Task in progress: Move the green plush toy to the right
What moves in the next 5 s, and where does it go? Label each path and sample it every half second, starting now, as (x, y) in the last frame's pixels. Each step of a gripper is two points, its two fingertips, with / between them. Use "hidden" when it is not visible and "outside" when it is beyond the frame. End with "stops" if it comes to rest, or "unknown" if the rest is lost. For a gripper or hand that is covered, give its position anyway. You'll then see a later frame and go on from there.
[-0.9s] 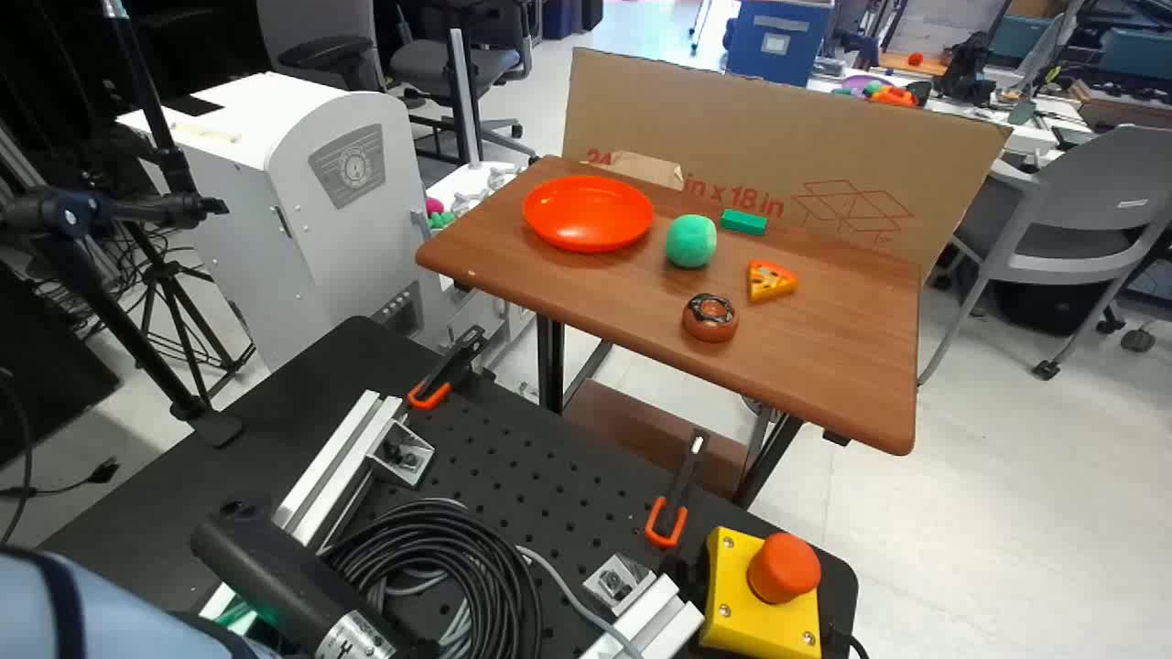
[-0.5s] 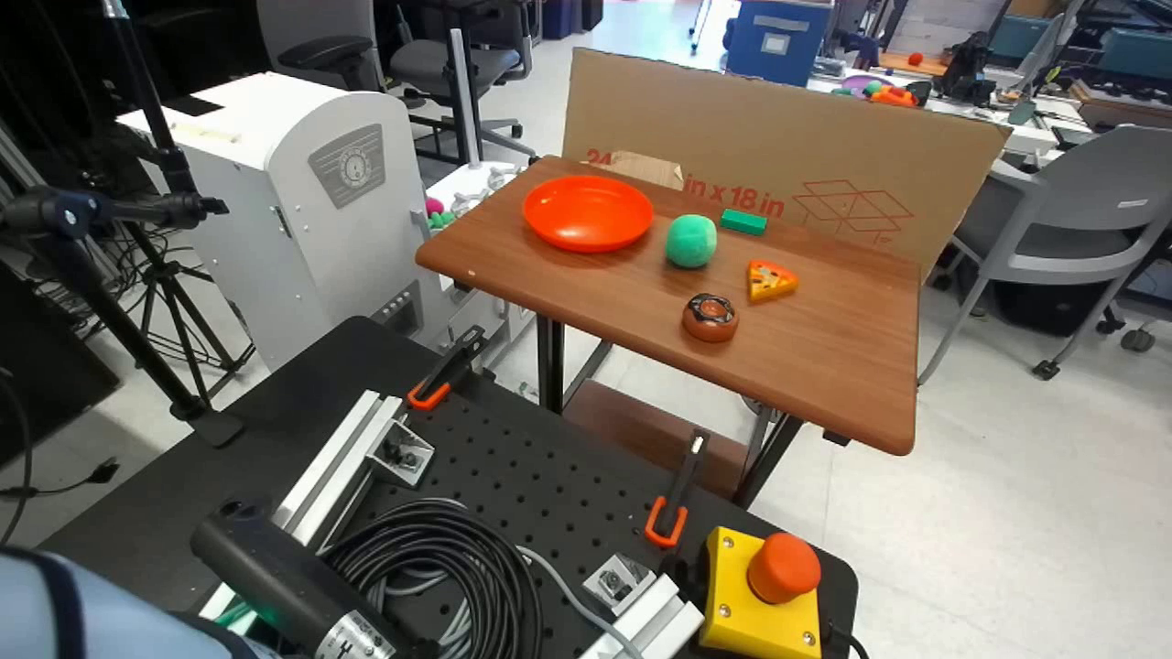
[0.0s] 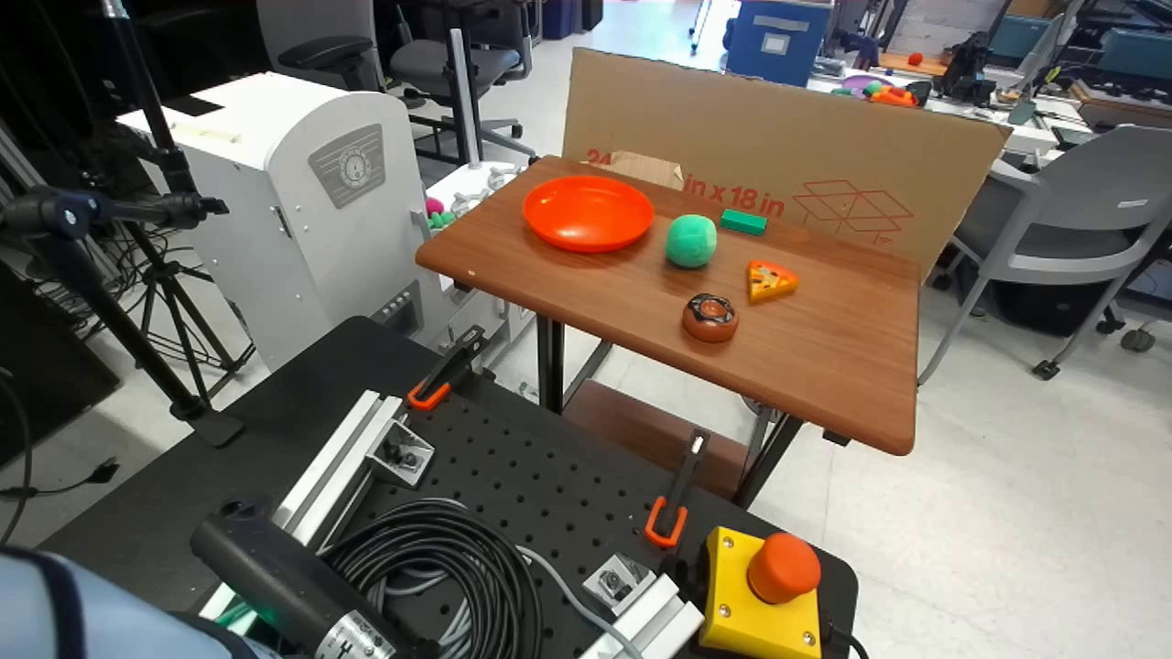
green plush ball: (690, 242) (690, 242) (690, 242) (690, 242) (692, 240) (701, 225) (710, 211) (778, 203) (866, 199) (870, 238) (864, 252)
robot gripper: outside outside outside outside (667, 187)/(736, 206) (684, 189)/(733, 203) (701, 192)/(730, 200) (772, 187)/(795, 195) (862, 179)/(884, 188) (866, 221)/(887, 230) (843, 239)/(899, 254)

